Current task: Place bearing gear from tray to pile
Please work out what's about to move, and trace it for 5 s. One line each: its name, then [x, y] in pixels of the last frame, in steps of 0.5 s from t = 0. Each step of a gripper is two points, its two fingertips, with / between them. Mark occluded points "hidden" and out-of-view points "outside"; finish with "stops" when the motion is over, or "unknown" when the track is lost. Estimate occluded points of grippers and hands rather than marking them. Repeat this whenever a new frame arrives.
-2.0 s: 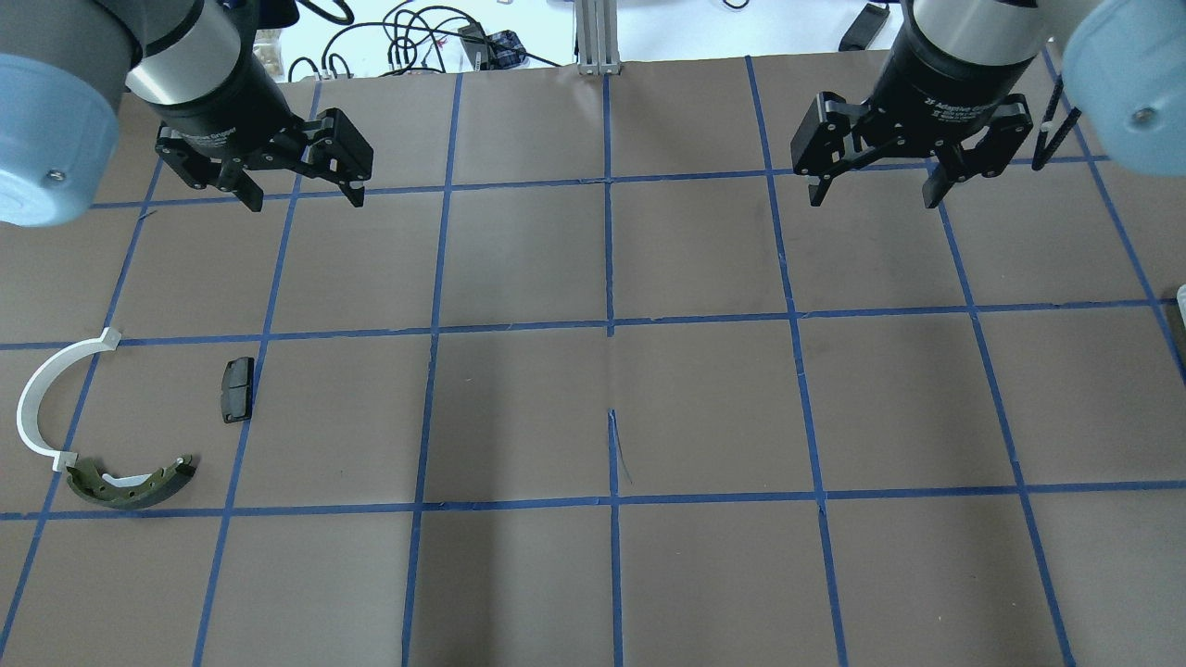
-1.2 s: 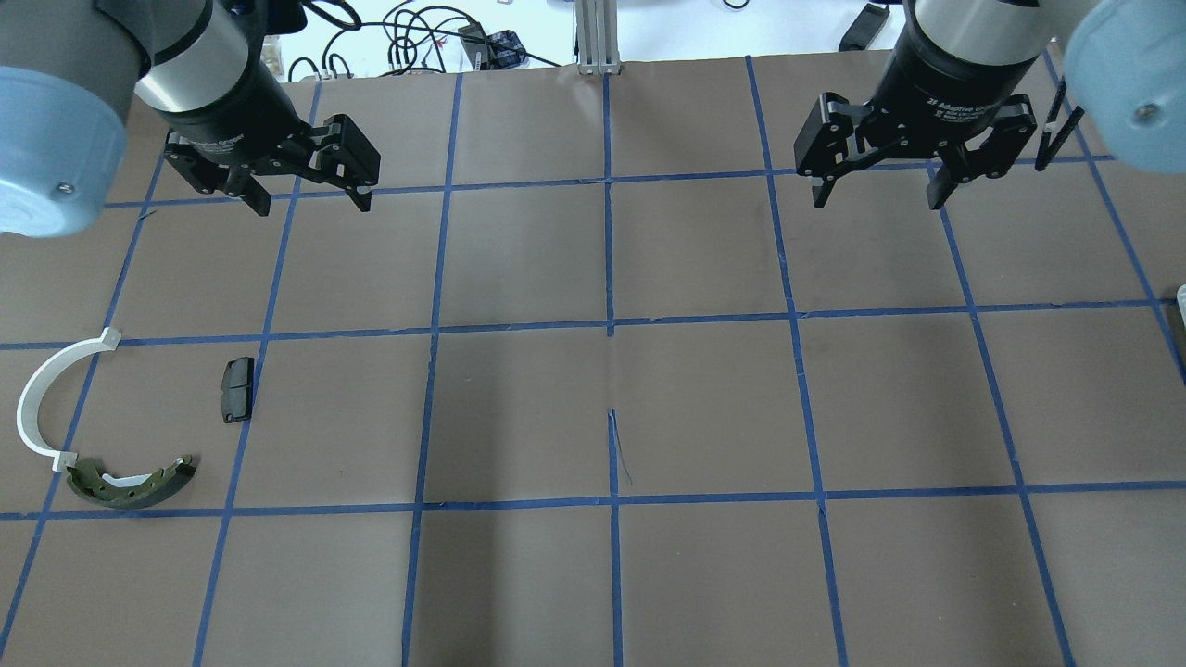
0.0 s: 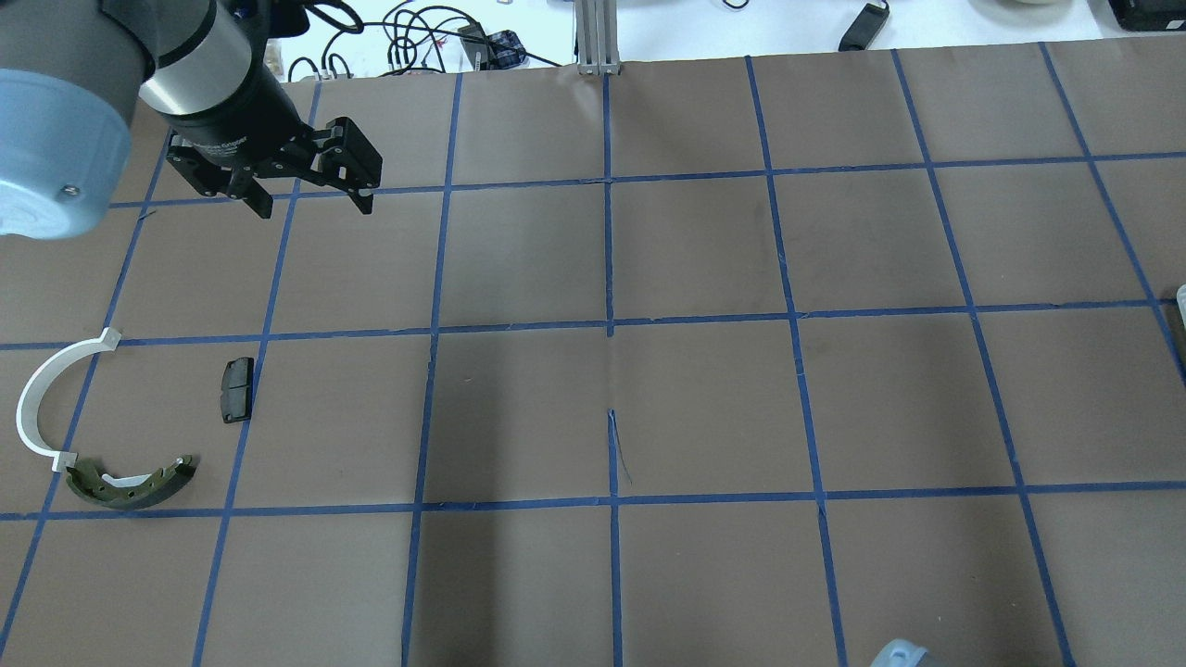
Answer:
robot's right gripper: outside outside outside outside outside outside outside [1134, 300]/[1150, 295] [868, 283]/[887, 283] [641, 301]/[657, 305] [589, 336]/[606, 339]

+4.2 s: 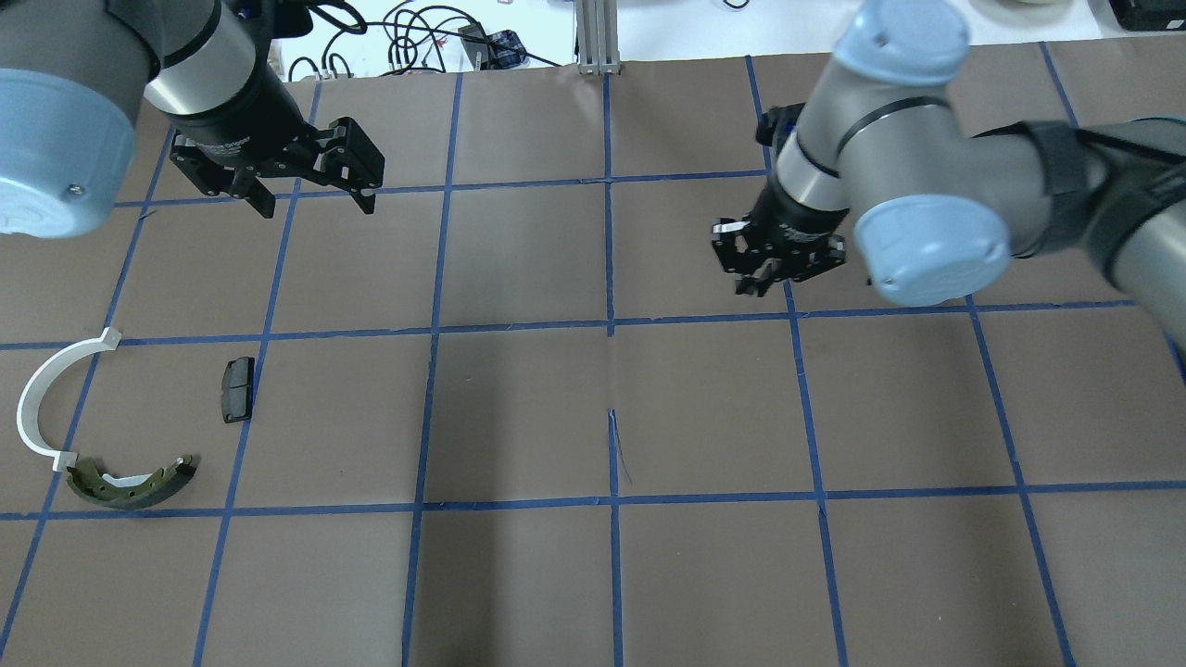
robot's left gripper: [277, 211]/[368, 206] [277, 212]/[368, 207] [278, 213]/[369, 208] [294, 221]/[384, 214] [431, 255]/[513, 248] [553, 328]/[625, 326] [570, 368]/[636, 368] [577, 376]/[641, 376] [584, 369]/[645, 370] [590, 369]/[629, 370] [596, 351]/[618, 352]
robot's right gripper: [748, 285]/[765, 288] [598, 327]/[613, 330] [585, 320]/[622, 328] [704, 234]/[780, 241] [1055, 222]/[1139, 204] outside outside outside outside outside outside

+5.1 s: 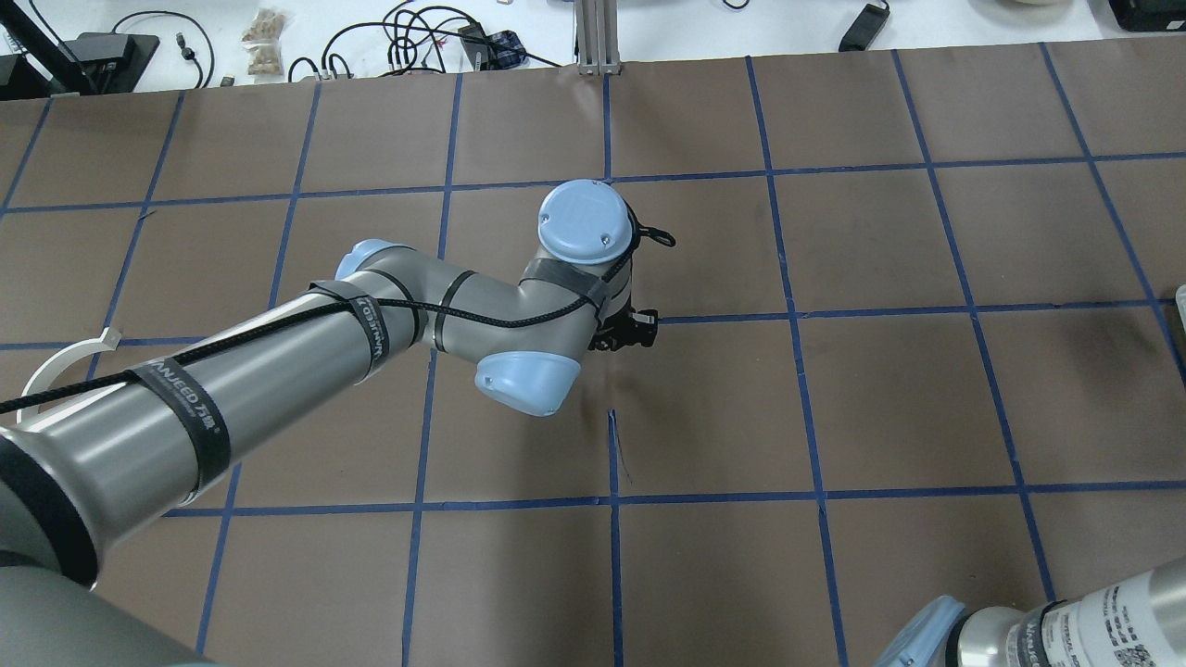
robot's left gripper: [592, 346]/[614, 347] [465, 298]/[488, 298] [323, 300]/[346, 301] [215, 328]/[236, 330] [174, 362]/[194, 364] [166, 355]/[198, 358] [212, 288]/[278, 287] [413, 258]/[481, 251] [522, 308]/[588, 307] [557, 342]/[620, 338] [563, 343]/[623, 338]
robot's right gripper: outside [1142, 311]/[1145, 303] [878, 291]/[886, 286] [667, 294]/[677, 293] [604, 322]/[630, 322] [622, 246]/[692, 251] [765, 148]/[856, 153] [821, 147]/[925, 154] [853, 173]/[962, 171] stops

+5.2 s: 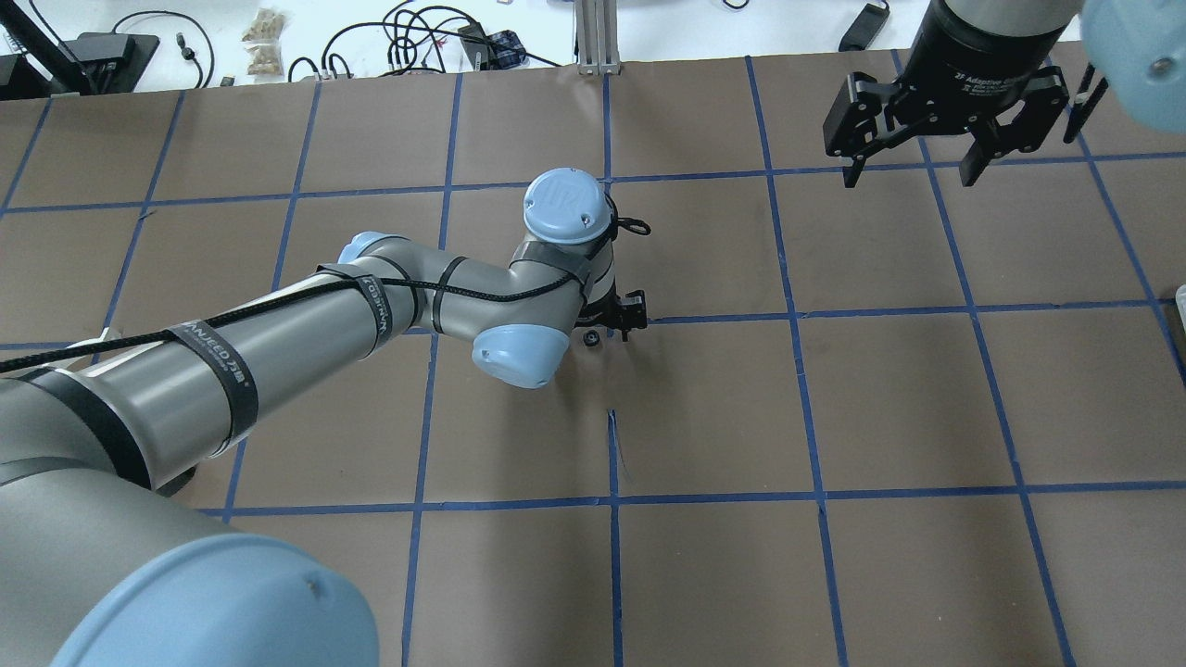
small black bearing gear: [591, 337] hidden hidden hidden hidden hidden hidden [167, 348] stops
robot's left gripper: [564, 340]/[623, 335] [581, 337]/[609, 335] [575, 321]/[591, 319] [458, 282]/[475, 280] [283, 305]/[299, 305] [169, 334]/[184, 336] [159, 346]/[174, 348] [152, 348]/[184, 352] [136, 308]/[187, 311] [224, 198]/[295, 201] [292, 196]/[377, 200]

